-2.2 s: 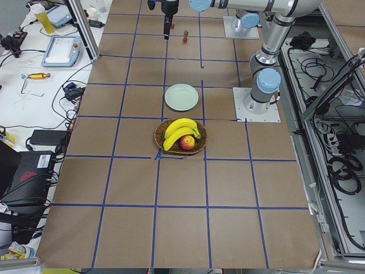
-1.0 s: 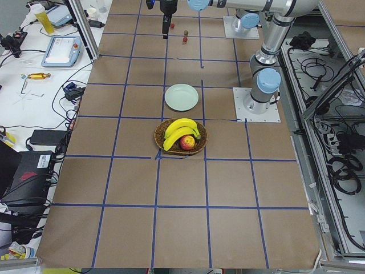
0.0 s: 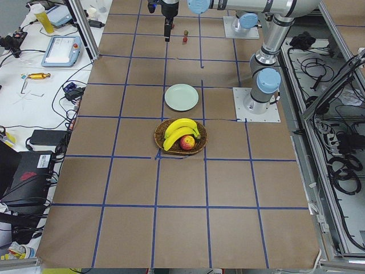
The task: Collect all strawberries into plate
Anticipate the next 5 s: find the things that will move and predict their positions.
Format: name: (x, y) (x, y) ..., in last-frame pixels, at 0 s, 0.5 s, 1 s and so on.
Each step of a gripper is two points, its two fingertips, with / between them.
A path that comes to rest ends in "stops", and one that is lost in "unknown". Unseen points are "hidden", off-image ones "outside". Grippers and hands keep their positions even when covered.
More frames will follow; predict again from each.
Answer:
red strawberry: (172, 26) hidden hidden hidden hidden hidden hidden hidden (178, 66) stops
robot's right gripper: outside (170, 12)/(170, 4) (172, 24)/(172, 17) (172, 27)/(172, 21) (173, 29)/(172, 23) (172, 27)/(172, 25) (166, 32)/(166, 29) (172, 51)/(173, 49) (177, 65)/(179, 61) (171, 54)/(175, 46) (174, 36)/(176, 28)

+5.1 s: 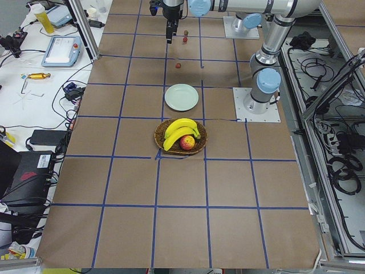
red strawberry with green top: (186, 33) (186, 33) (184, 35) (180, 41) (176, 47) (178, 59) (181, 72) stops
robot's right gripper: (176, 35)/(177, 27) (183, 34)/(184, 26) (187, 35)/(187, 31) (176, 28)/(176, 25) (173, 41)/(174, 39) (177, 66)/(178, 63) (180, 74)/(182, 69) (180, 65)/(183, 57) (184, 47)/(185, 39) (185, 43)/(185, 35) (185, 43)/(185, 39)

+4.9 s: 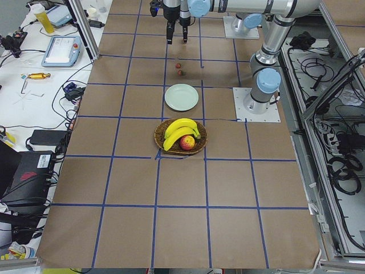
red strawberry: (185, 39) (182, 40) (185, 51) (189, 63) (189, 67) (187, 68) stops
robot's right gripper: (185, 43)/(185, 39) (181, 44)/(182, 42) (189, 60)/(189, 58) (189, 69)/(190, 66) (182, 61)/(184, 54) (174, 38)/(176, 31) (174, 23)/(175, 16) (171, 1)/outside outside outside outside

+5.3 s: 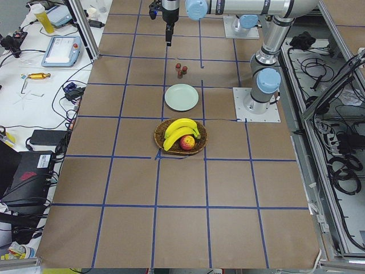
red strawberry with green top: (180, 73) (180, 73) (180, 73) (180, 73) (180, 73) (179, 74) (184, 86) (189, 95) (192, 100) stops
robot's left gripper: (169, 47)/(171, 35) (171, 62)/(172, 52) (176, 75)/(177, 65) (179, 78)/(179, 70) (180, 77)/(180, 74) (178, 77)/(178, 74) (179, 88)/(180, 85) (180, 88)/(183, 79) (180, 74)/(182, 64) (182, 71)/(183, 63) (183, 72)/(184, 68)

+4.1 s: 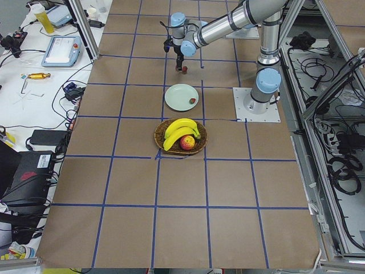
red strawberry: (178, 66) (178, 66) (178, 66) (178, 66) (178, 66) hidden hidden hidden (177, 66) (177, 76) (178, 87)
red strawberry: (185, 68) (185, 68) (186, 68) (186, 71) (186, 76) (187, 82) (187, 88) stops
robot's left gripper: (180, 72)/(182, 63) (182, 72)/(184, 64) (184, 72)/(184, 69) (184, 75)/(185, 72) (184, 88)/(186, 85) (182, 89)/(185, 81) (178, 74)/(179, 65) (178, 71)/(178, 62) (177, 69)/(177, 66) (174, 76)/(174, 72) (178, 92)/(179, 89)

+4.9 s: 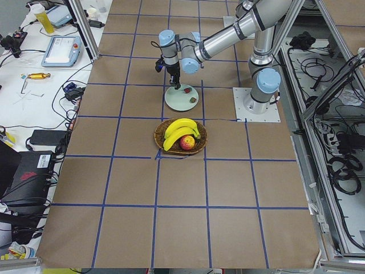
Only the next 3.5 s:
red strawberry: (178, 86) (181, 91) (184, 96) (186, 99) stops
robot's left gripper: (177, 91)/(179, 87) (176, 93)/(180, 84) (163, 70)/(167, 60) (159, 48)/(163, 37) (161, 43)/(164, 31) (166, 45)/(167, 33) (167, 47)/(169, 35) (169, 49)/(170, 37)

